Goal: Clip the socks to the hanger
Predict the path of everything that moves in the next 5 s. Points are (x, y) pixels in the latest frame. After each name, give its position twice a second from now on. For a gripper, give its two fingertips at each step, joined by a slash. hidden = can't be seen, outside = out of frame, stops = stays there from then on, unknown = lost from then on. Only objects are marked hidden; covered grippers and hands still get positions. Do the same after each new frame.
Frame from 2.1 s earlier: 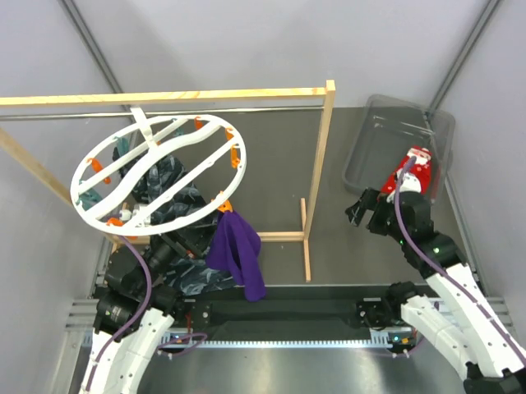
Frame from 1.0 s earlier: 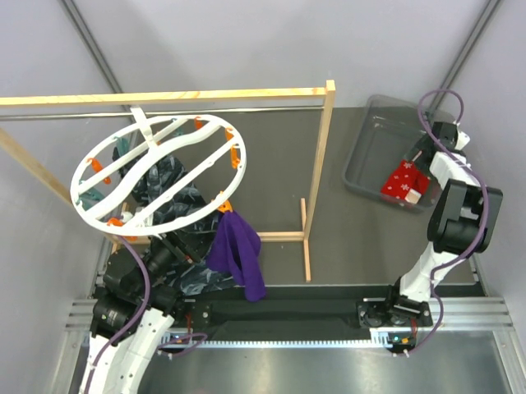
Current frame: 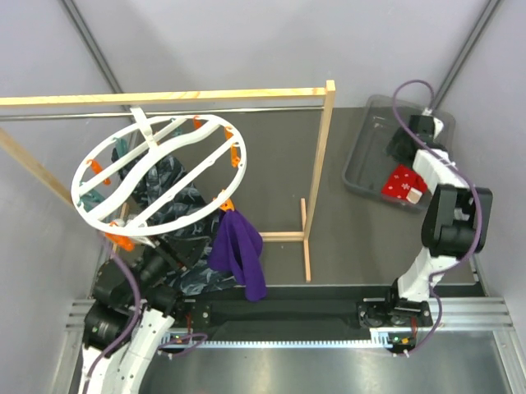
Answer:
white round clip hanger: (159, 174) (158, 174) (158, 174) (158, 174) (158, 174) (157, 175) (159, 174) (161, 173) (165, 172) (165, 169) (167, 167)
orange clip: (120, 240) (119, 238) (118, 236) (118, 236) (114, 234) (111, 232) (115, 231) (118, 231) (123, 234) (128, 236) (131, 236)
robot's left gripper: (196, 235)/(208, 237) (186, 255)/(192, 256) (146, 268)/(159, 277) (116, 255)/(134, 260) (104, 232)/(126, 235) (110, 222)/(126, 223) (113, 219)/(118, 219) (113, 219)/(118, 219) (121, 222)/(126, 222) (125, 225)/(129, 225) (128, 224)/(133, 224)
robot's right gripper: (388, 154)/(406, 165) (366, 166)/(390, 170) (329, 221)/(342, 204) (257, 270)/(267, 239) (233, 259)/(245, 227) (243, 253)/(256, 221) (254, 238)/(271, 212) (344, 196)/(371, 194) (399, 172)/(422, 182) (404, 145)/(413, 150) (397, 163)/(406, 168)

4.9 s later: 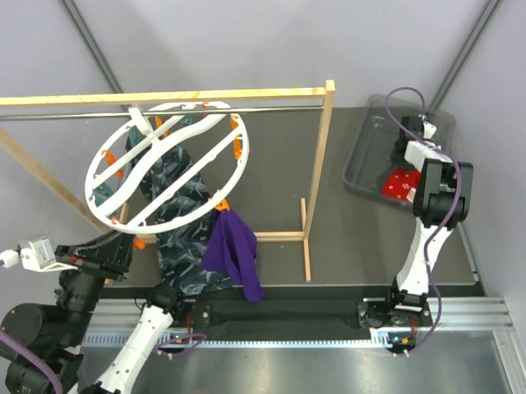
white round clip hanger: (167, 167) (168, 167) (169, 167) (169, 167) (169, 166) (169, 165) (170, 161) (171, 159) (171, 160) (166, 162) (159, 155)
red Santa sock: (407, 172) (403, 173) (392, 152) (380, 177) (383, 181) (382, 178) (368, 173) (334, 225) (261, 275) (196, 280) (193, 252)
orange clip: (131, 236) (135, 236) (137, 236) (138, 237) (139, 237) (141, 237) (143, 237) (145, 237) (146, 239) (142, 241) (138, 241)
robot's left gripper: (128, 224)/(132, 224) (131, 224)/(135, 224) (133, 224)/(138, 224) (133, 225)/(137, 225) (135, 225)/(139, 225) (137, 225)/(141, 225) (139, 225)/(143, 225) (142, 225)/(146, 225) (144, 226)/(147, 226) (136, 228)/(139, 227) (132, 228)/(136, 226)
robot's right gripper: (396, 164)/(406, 169) (404, 162)/(404, 163) (403, 143)/(403, 143) (387, 171)/(388, 171) (381, 171)/(402, 179) (388, 171)/(388, 171) (380, 163)/(380, 163) (335, 228)/(335, 228) (257, 286)/(257, 286) (188, 270)/(188, 270) (186, 242)/(186, 242)

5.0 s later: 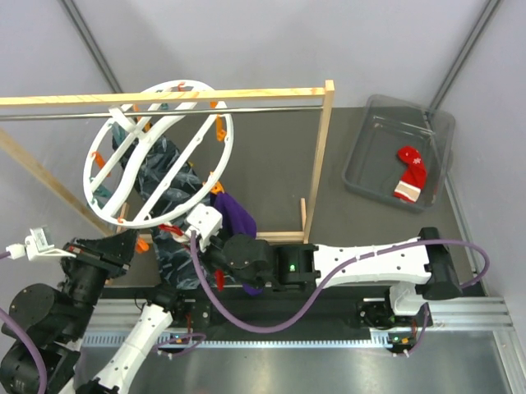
red Santa sock: (193, 250) (186, 255) (185, 258) (174, 262) (170, 260) (168, 261) (165, 261) (162, 260) (161, 261) (159, 264) (158, 270)
robot's right gripper: (185, 241)/(186, 241) (185, 257)/(185, 256) (189, 251)/(189, 251) (176, 257)/(177, 256) (174, 256)/(174, 256) (170, 258)/(171, 258) (165, 261)/(166, 261) (163, 261)/(164, 261) (163, 261)/(163, 260) (152, 265)/(152, 264) (150, 274)/(150, 274)

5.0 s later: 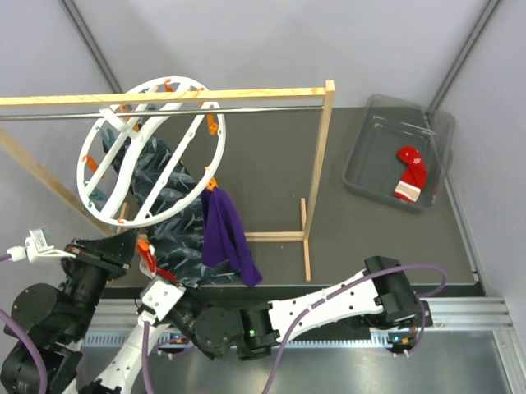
white round clip hanger: (151, 152) (152, 152) (152, 151) (151, 155) (151, 163) (153, 172) (134, 173) (132, 173) (127, 174) (129, 170) (134, 166)
red Santa sock: (158, 270) (151, 268) (151, 268) (165, 275) (183, 286) (190, 307) (183, 300) (175, 286) (173, 283) (174, 280) (185, 264)
orange clip: (139, 240) (141, 240) (142, 240) (145, 243) (149, 248) (152, 252) (151, 253) (152, 253) (149, 248) (147, 238) (158, 232)
robot's left gripper: (133, 229)/(136, 227) (134, 229)/(137, 227) (136, 229)/(140, 227) (139, 229)/(142, 228) (147, 233)/(150, 233) (151, 235)/(154, 237) (151, 237)/(154, 238) (152, 237)/(155, 239) (151, 237)/(154, 239) (144, 236)/(158, 245) (131, 244)/(152, 257)
robot's right gripper: (149, 274)/(150, 273) (140, 273)/(140, 273) (140, 272)/(140, 272) (164, 283)/(164, 282) (179, 296)/(179, 296) (180, 302)/(180, 302) (173, 298)/(173, 298) (168, 285)/(168, 284) (165, 280)/(165, 280) (164, 278)/(164, 277) (170, 257)/(170, 255)

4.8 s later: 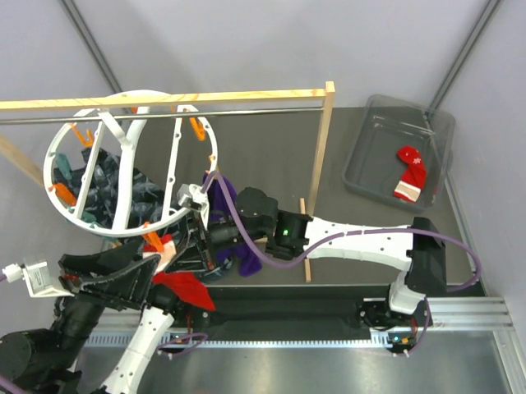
white round clip hanger: (131, 164) (142, 168) (143, 165) (146, 154) (147, 149) (144, 145) (140, 144) (139, 145) (139, 147) stops
red Santa sock: (176, 275) (204, 242) (223, 225) (228, 221) (228, 222) (217, 227) (209, 230) (198, 234) hidden (197, 233) (196, 233)
orange clip: (153, 239) (170, 219) (191, 205) (200, 202) (200, 202) (190, 204) (189, 207) (185, 209) (182, 210) stops
robot's left gripper: (136, 241)/(155, 253) (115, 252)/(139, 265) (121, 235)/(144, 236) (135, 230)/(150, 227) (139, 226)/(149, 223) (141, 224)/(147, 222) (143, 223)/(149, 221) (143, 224)/(148, 222) (143, 225)/(147, 223) (142, 226)/(146, 224) (138, 229)/(151, 223)
robot's right gripper: (165, 268)/(165, 267) (191, 228)/(192, 226) (214, 210)/(215, 208) (221, 209)/(223, 207) (221, 212)/(222, 210) (219, 216)/(223, 208) (207, 240)/(214, 218) (164, 259)/(170, 240) (153, 243)/(158, 233) (151, 236)/(153, 232) (150, 235)/(151, 231)

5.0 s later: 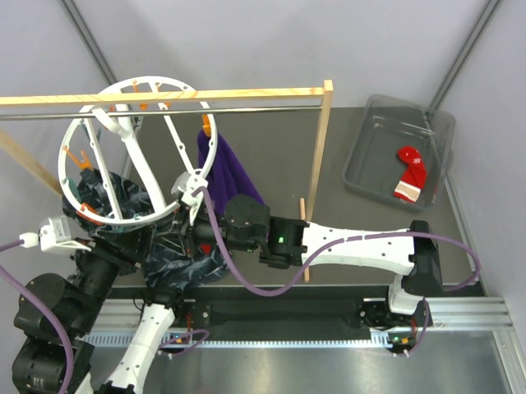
red Santa sock: (196, 233) (193, 233) (199, 230) (196, 225) (207, 230) (198, 227) (205, 230) (199, 220) (200, 223) (200, 225) (201, 229)
red Santa sock: (412, 174) (412, 174) (412, 174) (412, 174) (412, 174) (412, 174) (409, 173) (391, 165) (385, 167) (383, 168) (381, 169)
orange clip: (181, 211) (180, 209) (183, 212) (184, 207) (189, 204) (188, 203) (190, 203) (189, 201) (188, 203) stops
robot's left gripper: (138, 228)/(151, 223) (143, 226)/(145, 225) (143, 225)/(145, 224) (147, 223)/(149, 223) (152, 221)/(155, 220) stops
robot's right gripper: (150, 235)/(151, 231) (147, 245)/(155, 227) (210, 260)/(225, 225) (295, 205)/(327, 195) (359, 192)/(387, 199) (401, 175)/(420, 186) (407, 182)/(411, 185) (377, 170)/(380, 173) (392, 125)/(400, 132) (375, 164)/(392, 171) (373, 172)/(388, 177)

